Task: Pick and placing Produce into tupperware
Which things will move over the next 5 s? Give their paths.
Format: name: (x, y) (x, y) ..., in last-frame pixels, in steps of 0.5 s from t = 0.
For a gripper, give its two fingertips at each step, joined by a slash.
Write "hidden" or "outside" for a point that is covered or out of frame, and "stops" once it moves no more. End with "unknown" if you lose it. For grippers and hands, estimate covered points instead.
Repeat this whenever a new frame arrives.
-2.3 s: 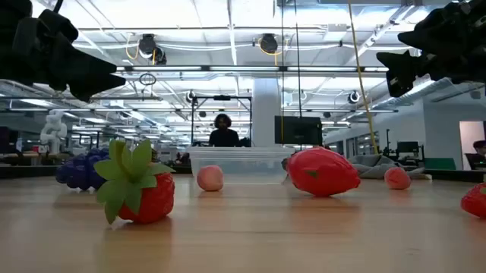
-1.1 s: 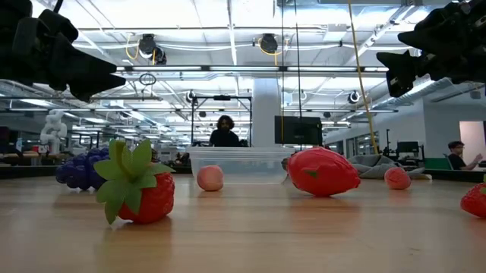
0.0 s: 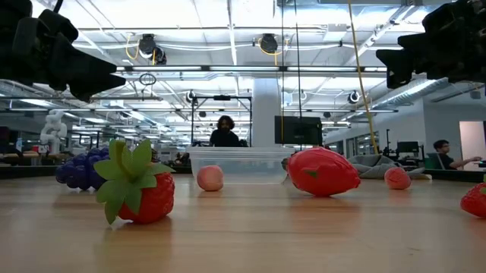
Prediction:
robot's left gripper: (126, 82)/(116, 70) (127, 72)/(117, 58) (128, 63)/(120, 46) (126, 5)/outside (146, 13)/(150, 2) (124, 60)/(135, 49) (103, 79)/(116, 70) (96, 69)/(113, 55) (100, 65)/(117, 50) (100, 59)/(115, 43) (90, 75)/(104, 60)
robot's right gripper: (397, 55)/(378, 65) (396, 47)/(377, 61) outside/(386, 11) outside outside outside/(332, 2) outside/(334, 2) outside/(334, 2) outside/(334, 2) outside/(335, 4) outside/(337, 8)

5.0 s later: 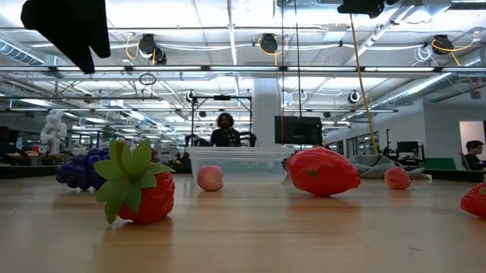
purple grape bunch: (87, 169) (87, 169) (87, 169) (87, 169) (87, 169) (87, 169) (87, 169) (87, 169) (87, 169) (88, 168) (126, 121)
robot's left gripper: (90, 75)/(104, 60) (79, 93)/(100, 81) (69, 125)/(87, 129) (74, 129)/(91, 131) (91, 128)/(111, 127) (85, 141)/(104, 146) (97, 163)/(116, 169) (90, 173)/(109, 182) (92, 173)/(107, 181) (95, 174)/(106, 179) (129, 130)/(142, 123)

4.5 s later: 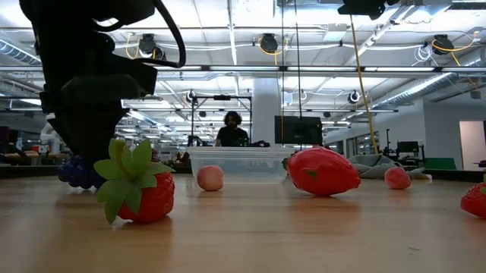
purple grape bunch: (88, 168) (126, 121) (179, 124) (220, 133) (217, 160) (217, 161) (217, 164) stops
robot's left gripper: (95, 174)/(106, 179) (129, 130)/(142, 123) (207, 96)/(219, 88) (220, 137)/(231, 135) (215, 155)/(226, 157) (214, 160)/(227, 162) (213, 161)/(228, 163) (223, 149)/(240, 146) (188, 82)/(207, 68) (165, 81)/(189, 62) (186, 144)/(209, 145)
robot's right gripper: outside/(337, 9) outside/(336, 7) outside/(336, 7) (342, 7)/(337, 16) (340, 11)/(335, 19) (340, 12)/(336, 20) (340, 12)/(336, 20) (340, 12)/(335, 19) (345, 17)/(340, 26) (351, 5)/(343, 18) outside/(348, 2)

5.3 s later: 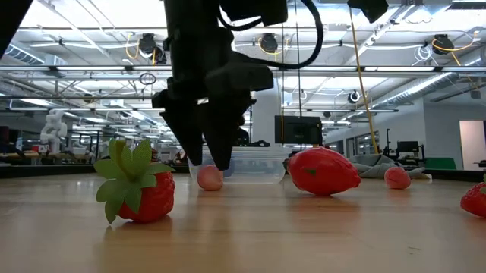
small pink peach: (210, 178) (211, 178) (213, 178) (210, 167) (201, 115) (218, 100) (220, 134) (221, 145) (222, 152) (221, 156) (221, 159)
robot's left gripper: (200, 163)/(223, 167) (204, 177)/(225, 182) (208, 182)/(223, 186) (209, 182)/(222, 186) (199, 108)/(211, 104) (215, 112)/(224, 109) (217, 139)/(226, 139) (219, 150)/(228, 150) (218, 157)/(227, 158) (217, 164)/(226, 165) (217, 164)/(226, 165)
robot's right gripper: outside/(348, 2) outside/(348, 2) outside/(348, 2) outside/(348, 2) outside/(347, 0) outside outside (360, 16)/(347, 29) stops

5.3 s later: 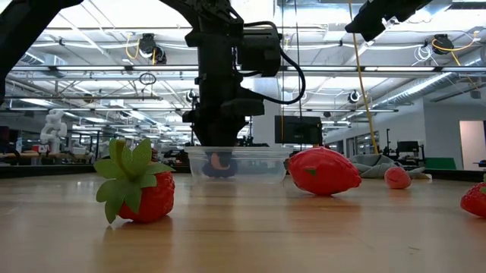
small pink peach: (221, 161) (222, 161) (223, 167) (223, 171) stops
robot's left gripper: (217, 164)/(226, 165) (217, 164)/(227, 165) (218, 163)/(233, 165) (216, 162)/(232, 163) (213, 161)/(230, 163) (217, 96)/(234, 90) (182, 58)/(199, 42) (81, 85)/(93, 68) outside outside outside
robot's right gripper: (359, 14)/(346, 27) (359, 14)/(346, 27) (359, 13)/(346, 27) (359, 13)/(346, 27) (359, 13)/(346, 27) (359, 13)/(346, 27) (365, 20)/(351, 33) (371, 9)/(355, 25) outside/(354, 17) stops

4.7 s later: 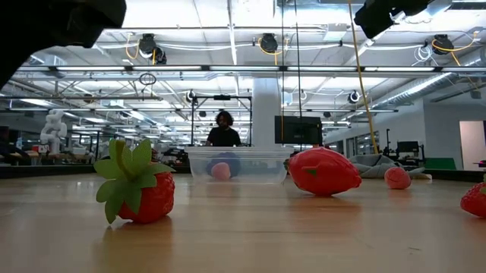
red strawberry with green leaves: hidden hidden hidden hidden hidden hidden (5, 138) (204, 93) (231, 118) (252, 142) (250, 160)
robot's left gripper: outside outside outside outside outside outside outside/(12, 153) (205, 100)/(217, 97) (251, 114)/(261, 111) (254, 144)/(264, 142) (251, 161)/(262, 159)
robot's right gripper: (374, 3)/(355, 19) (373, 3)/(355, 19) (373, 2)/(355, 19) (374, 2)/(355, 19) (374, 3)/(356, 19) (374, 3)/(356, 19) (373, 2)/(355, 19) (373, 2)/(355, 19) (375, 5)/(357, 22) (364, 16)/(350, 28) (362, 13)/(348, 25)

